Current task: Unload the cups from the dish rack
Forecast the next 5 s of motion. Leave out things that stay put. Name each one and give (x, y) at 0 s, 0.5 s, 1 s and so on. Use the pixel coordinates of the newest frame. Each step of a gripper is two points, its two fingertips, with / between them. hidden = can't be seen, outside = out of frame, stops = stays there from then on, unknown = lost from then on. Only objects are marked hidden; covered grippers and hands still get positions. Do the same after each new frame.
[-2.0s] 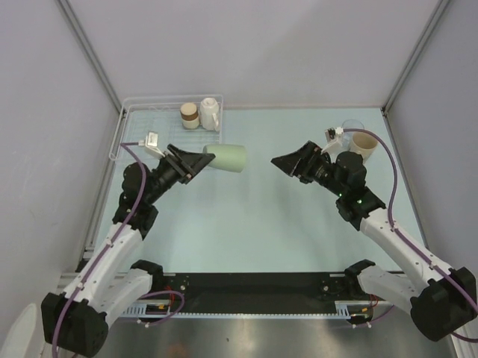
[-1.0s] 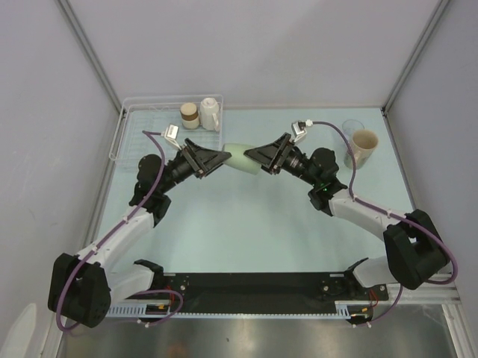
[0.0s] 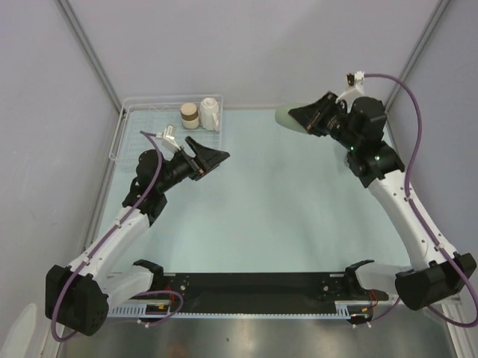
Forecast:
light green cup: (294, 118) (308, 120) (326, 138) (343, 172) (350, 183) (342, 173) (325, 150) (321, 134) (323, 140) (327, 139) (327, 137)
robot's left gripper: (218, 162)/(228, 153) (212, 181)/(227, 169) (212, 190)/(229, 178) (218, 195)/(235, 184) (223, 197)/(241, 188) (224, 196)/(242, 186) stops
robot's right gripper: (291, 112)/(292, 112) (301, 111)/(303, 112) (312, 133)/(314, 133) (341, 164)/(342, 164) (341, 177)/(342, 178) (333, 163)/(334, 163) (319, 146)/(320, 146) (313, 130)/(314, 130) (317, 134)/(318, 135) (321, 134)/(322, 135) (316, 133)/(323, 136)

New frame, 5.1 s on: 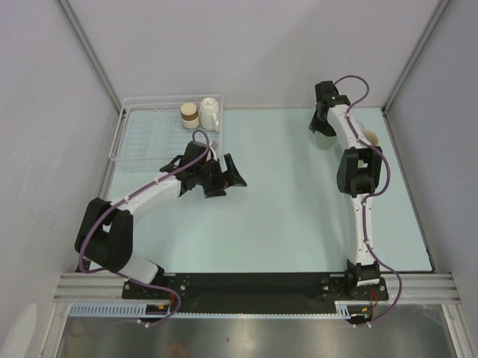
robot's left gripper: (226, 193)/(245, 185) (228, 194)/(247, 186) (216, 166)/(239, 160) (187, 115)/(210, 107) (194, 118)/(216, 112) (199, 122)/(220, 116) (205, 123)/(222, 117) (216, 132)/(220, 130) (216, 133)/(218, 132) (211, 136)/(214, 136) (208, 126)/(211, 125)
robot's right gripper: (315, 133)/(323, 136) (313, 121)/(323, 125) (301, 109)/(312, 113) (263, 151)/(275, 152) (260, 163)/(272, 163) (261, 169)/(273, 169) (264, 173)/(276, 173) stops

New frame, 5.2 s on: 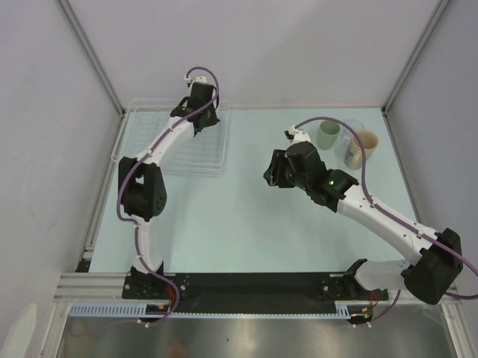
white mug with lettering: hidden (199, 114) (209, 118) (212, 119) (214, 122) (215, 124) (218, 125) (220, 125) (257, 118) (310, 139) (357, 177)
robot's left gripper: (209, 120)/(212, 119) (206, 132)/(208, 131) (219, 135)/(220, 133) (222, 136)/(222, 135) (223, 141)/(223, 140) (225, 143)/(224, 141) (230, 145)/(229, 144) (230, 145)/(229, 144) (231, 145)/(228, 135) (218, 144)/(227, 134) (217, 163)/(234, 154)
robot's right gripper: (265, 175)/(275, 175) (265, 167)/(274, 168) (258, 163)/(267, 163) (261, 136)/(268, 141) (245, 118)/(247, 125) (231, 112)/(232, 118) (223, 116)/(224, 122) (220, 120)/(221, 121) (244, 118)/(245, 119) (308, 114)/(310, 115) (349, 175)/(352, 176)

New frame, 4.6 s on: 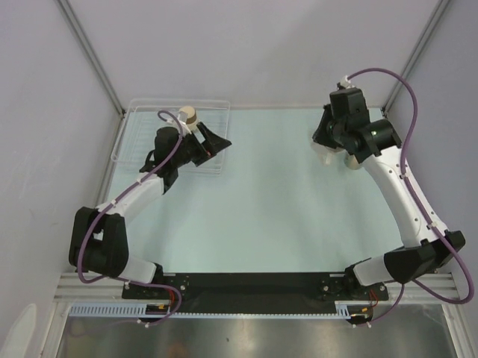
white mug with lettering: (327, 150) (369, 188) (369, 190) (368, 187) (366, 179) (363, 175) stops
robot's left gripper: (216, 152)/(230, 142) (218, 164)/(235, 155) (220, 166)/(237, 158) (219, 167)/(237, 158) (219, 168)/(237, 159) (222, 169)/(240, 161) (225, 168)/(243, 159) (215, 153)/(236, 145) (179, 97)/(203, 88) (176, 123)/(197, 116) (176, 117)/(197, 110)
robot's right gripper: (317, 136)/(319, 137) (357, 178)/(360, 179) (359, 180)/(361, 182) (358, 177)/(359, 179) (357, 171)/(358, 173) (356, 162)/(361, 167) (353, 151)/(359, 157) (336, 131)/(343, 137) (265, 148)/(278, 151) (250, 159)/(265, 161) (247, 162)/(262, 164)

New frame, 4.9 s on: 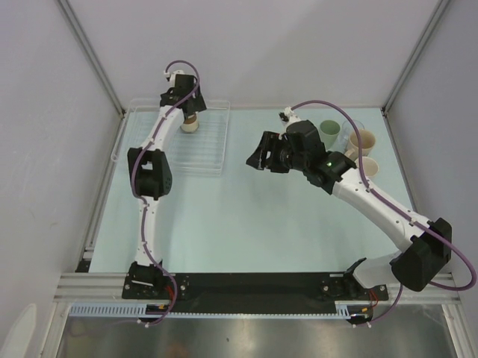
cream cup with brown band: (189, 119) (189, 120) (187, 122) (190, 114) (204, 118) (222, 135) (231, 144) (236, 146) (237, 148) (252, 148) (287, 129)
robot's left gripper: (176, 116)/(197, 108) (175, 119)/(193, 112) (178, 118)/(193, 112) (182, 121)/(197, 115) (188, 115)/(203, 107) (210, 133)/(220, 125) (228, 148)/(227, 141) (231, 147)/(228, 141) (233, 150)/(229, 144) (234, 151)/(230, 146) (234, 150)/(231, 141)
robot's right gripper: (247, 162)/(262, 164) (247, 162)/(262, 164) (245, 166)/(260, 168) (247, 167)/(261, 169) (253, 163)/(267, 165) (271, 141)/(281, 147) (265, 139)/(266, 143) (252, 145)/(253, 149) (237, 145)/(237, 146) (238, 146)/(238, 146) (287, 125)/(287, 125)

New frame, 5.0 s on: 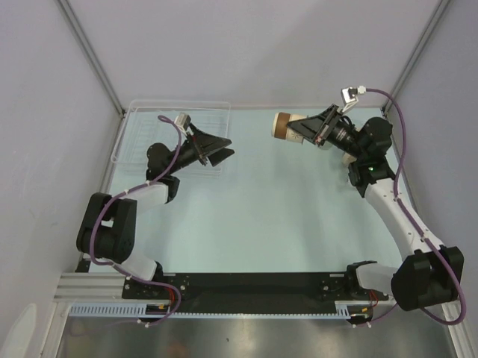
cream cup with brown band: (289, 128) (304, 95) (324, 114) (326, 118) (329, 127) (320, 147) (323, 155) (326, 162) (324, 157) stops
robot's left gripper: (233, 150)/(231, 140) (231, 164)/(235, 151) (226, 172)/(234, 159) (225, 178)/(234, 165) (225, 179)/(234, 166) (231, 185)/(242, 172) (234, 189)/(245, 176) (234, 192)/(245, 179) (234, 193)/(245, 180) (237, 193)/(248, 180) (232, 192)/(246, 180)
robot's right gripper: (288, 123)/(288, 124) (299, 91)/(300, 91) (320, 109)/(321, 109) (321, 111)/(322, 112) (326, 115)/(327, 116) (315, 140)/(317, 141) (322, 153)/(323, 153) (318, 158)/(319, 159) (317, 154)/(319, 155) (315, 151)/(322, 154) (303, 119)/(313, 123)

